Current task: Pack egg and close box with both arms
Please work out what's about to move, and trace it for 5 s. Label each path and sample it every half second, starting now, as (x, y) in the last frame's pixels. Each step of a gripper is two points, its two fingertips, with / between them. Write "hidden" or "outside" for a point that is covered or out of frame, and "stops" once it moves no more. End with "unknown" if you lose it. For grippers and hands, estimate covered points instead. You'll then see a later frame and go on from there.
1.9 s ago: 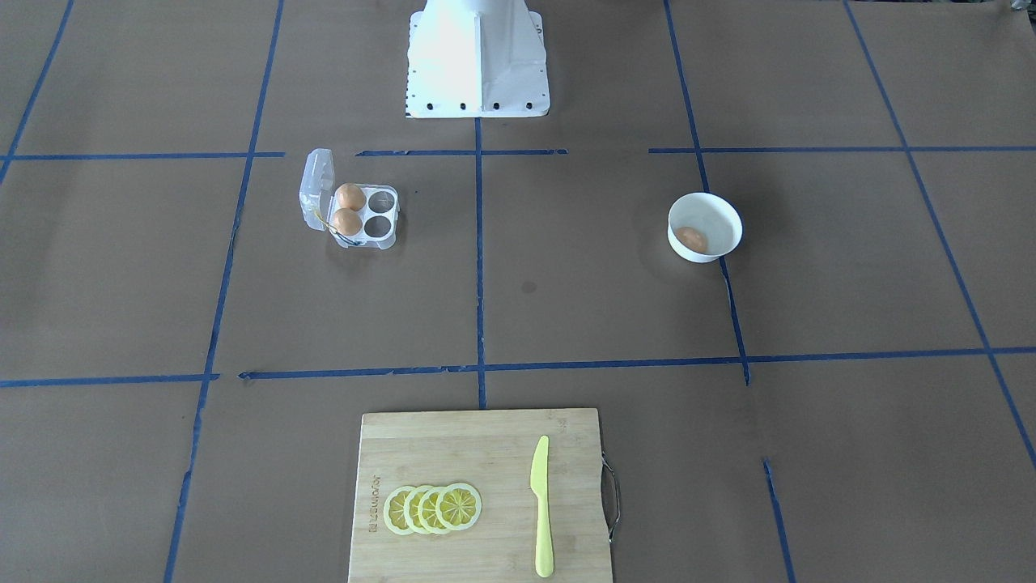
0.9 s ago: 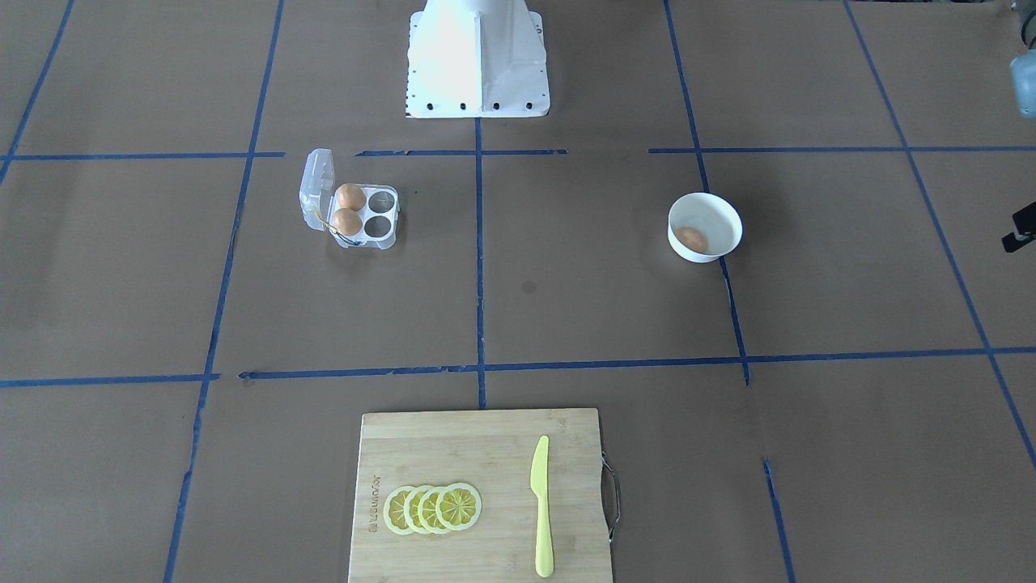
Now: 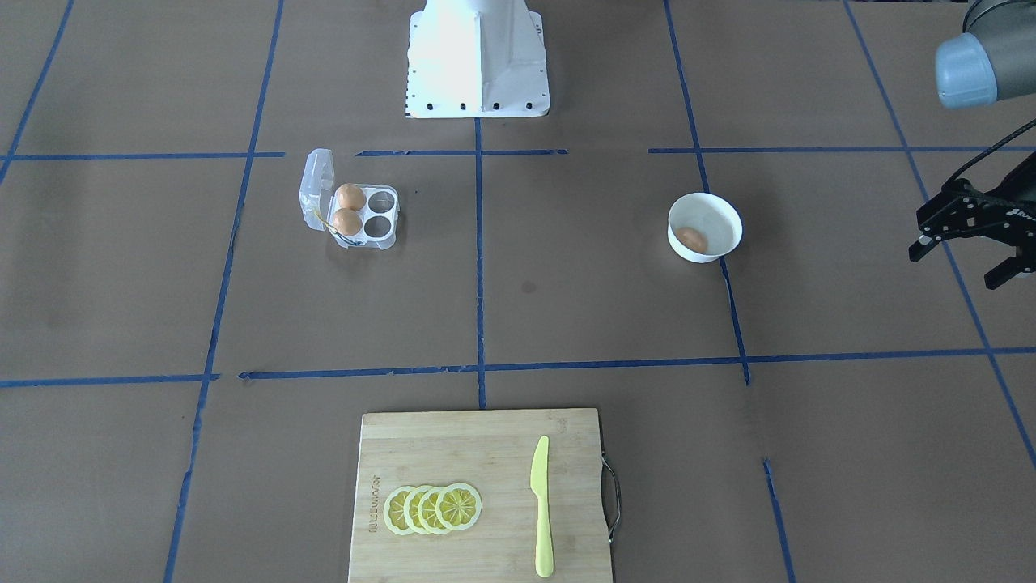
robot's left gripper: (983, 284)/(913, 258) (962, 298)/(890, 263) (886, 292)/(823, 251) (778, 254)/(725, 236) (736, 221)/(703, 223) (715, 228)/(687, 234) stops

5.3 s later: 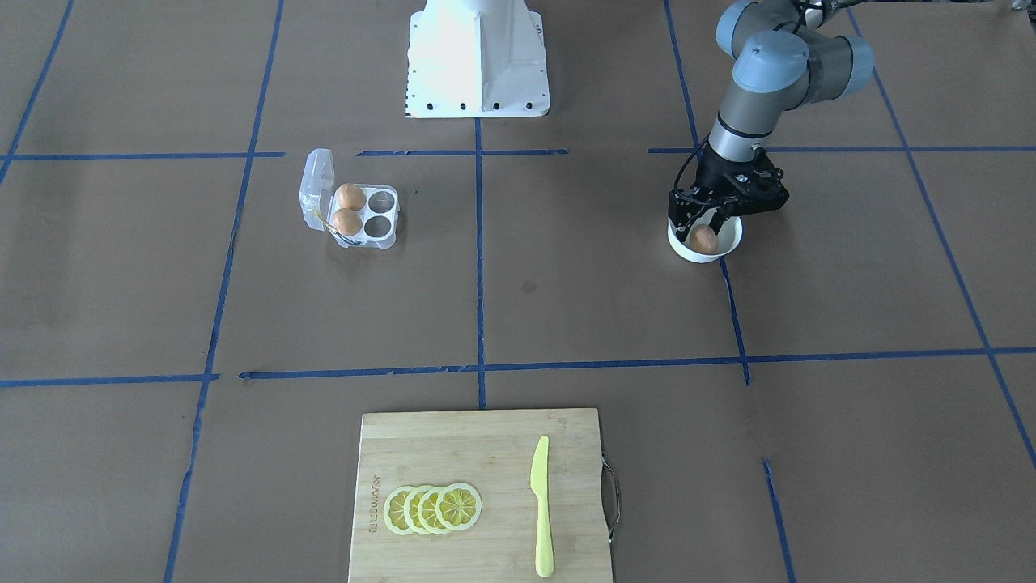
brown egg: (703, 240) (703, 240) (704, 240) (702, 241) (697, 234) (678, 227) (578, 218) (478, 210) (414, 207) (389, 204) (378, 199)
robot's left gripper: (711, 234)/(681, 239) (715, 238)/(684, 243) (717, 240)/(684, 244) (711, 241)/(687, 244) (709, 233)/(683, 234) (702, 230)/(673, 224) (616, 231)/(589, 210) (495, 223)/(473, 197) (421, 217)/(402, 195) (387, 218)/(369, 197) (380, 216)/(363, 195)

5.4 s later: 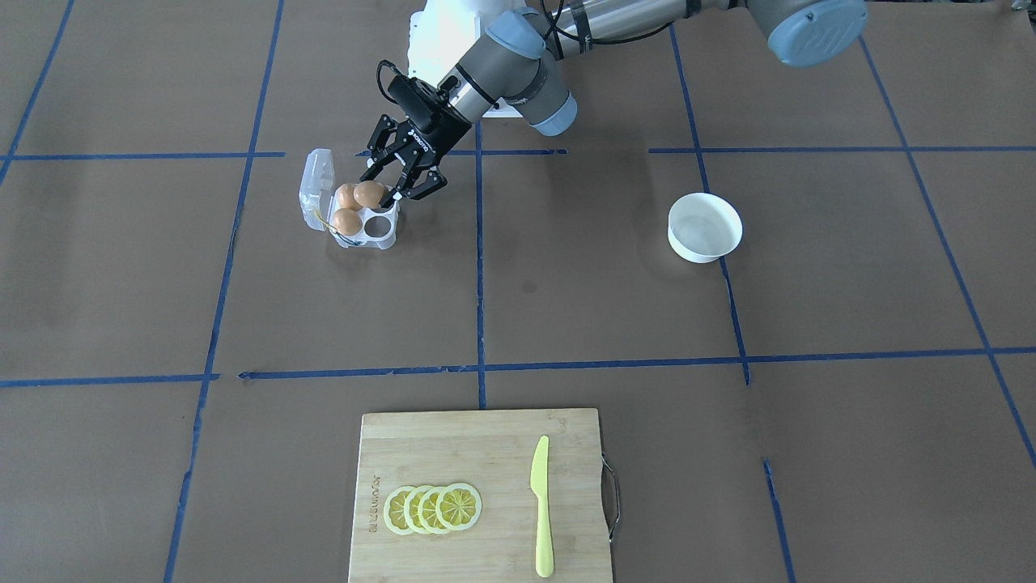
robot's left gripper: (381, 204)/(364, 183) (389, 200)/(358, 160) (384, 185)/(355, 140) (435, 218)/(400, 171) (600, 258)/(543, 220) (861, 283)/(779, 254) outside outside outside outside outside
robot's right gripper: outside outside outside outside outside outside outside outside outside outside (147, 221)/(147, 221)

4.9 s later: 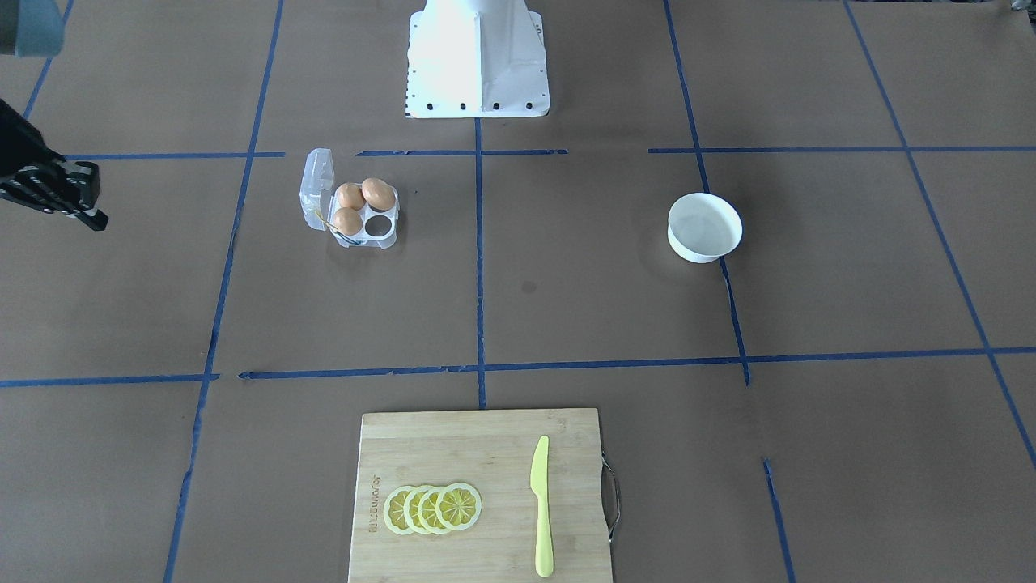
robot's right gripper: (99, 221)/(98, 222) (256, 212)/(256, 212) (318, 201)/(318, 201) (322, 200)/(321, 200) (299, 212)/(270, 217) (179, 238)/(113, 247) outside outside outside stops

